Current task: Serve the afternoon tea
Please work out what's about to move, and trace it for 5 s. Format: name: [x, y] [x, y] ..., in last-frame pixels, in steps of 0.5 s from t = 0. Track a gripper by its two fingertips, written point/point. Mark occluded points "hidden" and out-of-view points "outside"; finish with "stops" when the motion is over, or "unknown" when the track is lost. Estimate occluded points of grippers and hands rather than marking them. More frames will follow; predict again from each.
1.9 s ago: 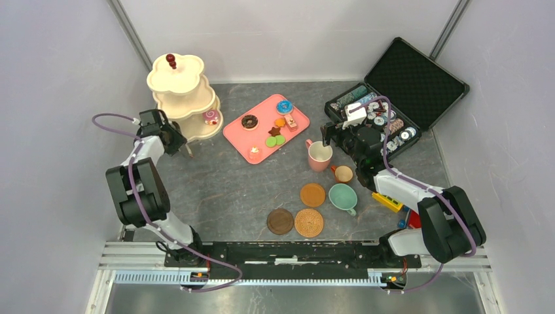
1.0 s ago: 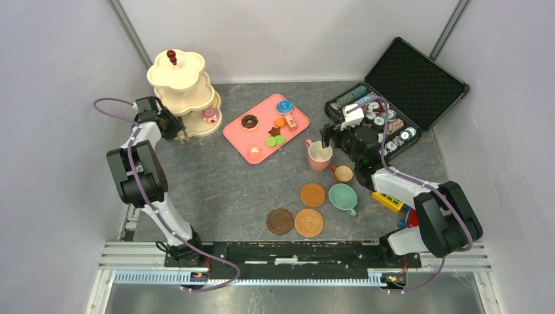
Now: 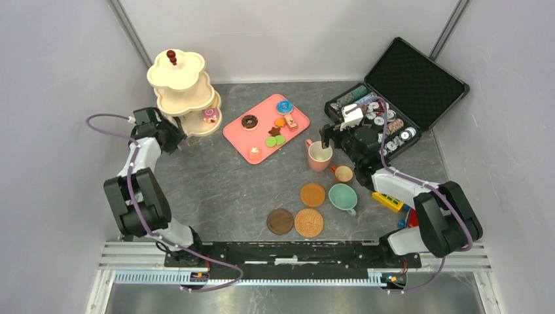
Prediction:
black-tipped tongs: [177, 134] [206, 140] [235, 146] [242, 154] [248, 162] [248, 165] [246, 160] [231, 152] [216, 144] [203, 136] [203, 134]
robot's left gripper: [179, 144]/[186, 136] [204, 159]/[212, 151] [230, 155]/[241, 152] [240, 159]/[252, 161] [239, 166]/[250, 168] [240, 168]/[250, 171] [239, 162]/[247, 164] [232, 153]/[241, 155] [203, 146]/[212, 145] [197, 144]/[205, 141] [198, 145]/[205, 141]

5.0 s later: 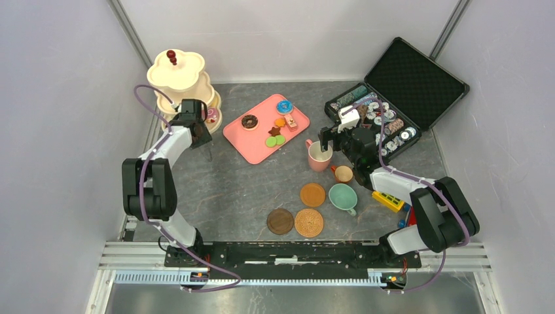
black-tipped tongs: [204, 134] [199, 132] [199, 131] [202, 135] [205, 140] [229, 136] [266, 124] [277, 120] stops
robot's left gripper: [198, 144]/[206, 141] [194, 144]/[202, 140] [198, 142]/[205, 138] [197, 140]/[205, 134] [203, 151]/[210, 146] [230, 150]/[239, 147] [268, 125]/[277, 124] [273, 124]/[283, 123] stops

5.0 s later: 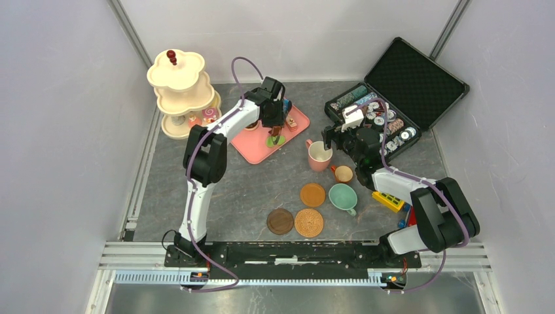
blue donut: [284, 106] [277, 93] hidden [213, 74] hidden hidden hidden hidden hidden hidden [199, 83]
black-tipped tongs: [279, 121] [269, 114] [242, 110] [225, 97] [213, 94] [212, 96] [211, 98] [210, 99] [208, 100] [215, 116] [261, 133]
robot's left gripper: [276, 127]/[283, 126] [266, 119]/[274, 119] [233, 112]/[243, 113] [216, 104]/[225, 104] [200, 103]/[209, 103] [201, 106]/[211, 106] [202, 107]/[214, 105] [201, 106]/[215, 105] [198, 107]/[211, 105] [209, 124]/[223, 121] [254, 136]/[267, 137]
robot's right gripper: [322, 131]/[345, 123] [322, 132]/[345, 124] [323, 133]/[345, 125] [323, 133]/[346, 125] [322, 134]/[344, 125] [322, 134]/[344, 126] [321, 135]/[343, 126] [321, 135]/[342, 126] [320, 135]/[342, 126] [319, 136]/[340, 127] [323, 143]/[345, 135]

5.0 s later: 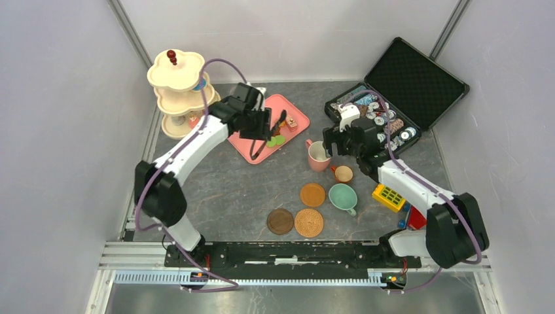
black-tipped tongs: [265, 134] [286, 136] [300, 136] [300, 136] [300, 135] [300, 136] [299, 135] [298, 135] [295, 135] stops
robot's left gripper: [257, 137]/[269, 138] [280, 142]/[292, 142] [289, 144]/[301, 142] [291, 144]/[300, 142] [290, 142]/[299, 140] [290, 145]/[299, 143] [290, 143]/[298, 142] [290, 141]/[298, 140] [287, 143]/[295, 142] stops
robot's right gripper: [324, 143]/[346, 136] [336, 148]/[360, 143] [343, 147]/[369, 149] stops

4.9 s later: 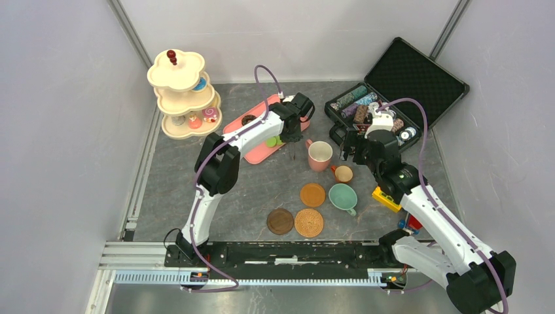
black-tipped tongs: [295, 134] [282, 126] [210, 139] [173, 131] [168, 113] [171, 106] [172, 103] [171, 101] [170, 100] [169, 110] [180, 121]
robot's left gripper: [290, 141]/[293, 141] [281, 128]/[284, 128] [212, 141]/[216, 140] [174, 135]/[177, 133] [170, 114]/[173, 112] [173, 107]/[176, 105] [172, 107]/[177, 103] [168, 105]/[173, 101] [166, 101]/[173, 95] [166, 111]/[175, 105] [168, 125]/[177, 118]

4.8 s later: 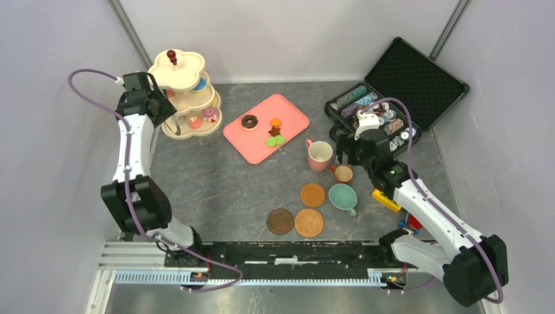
black-tipped tongs: [168, 115] [203, 132] [230, 140] [243, 134] [245, 132] [241, 130] [234, 128] [207, 126] [185, 123] [186, 118] [186, 114]
robot's left gripper: [164, 119]/[173, 112] [185, 147]/[194, 141] [231, 145]/[241, 144] [237, 137]/[249, 137] [237, 138]/[249, 137] [241, 138]/[248, 137] [233, 132]/[239, 132] [198, 128]/[204, 127] [181, 129]/[187, 127] [182, 121]/[188, 119] [180, 122]/[192, 118]

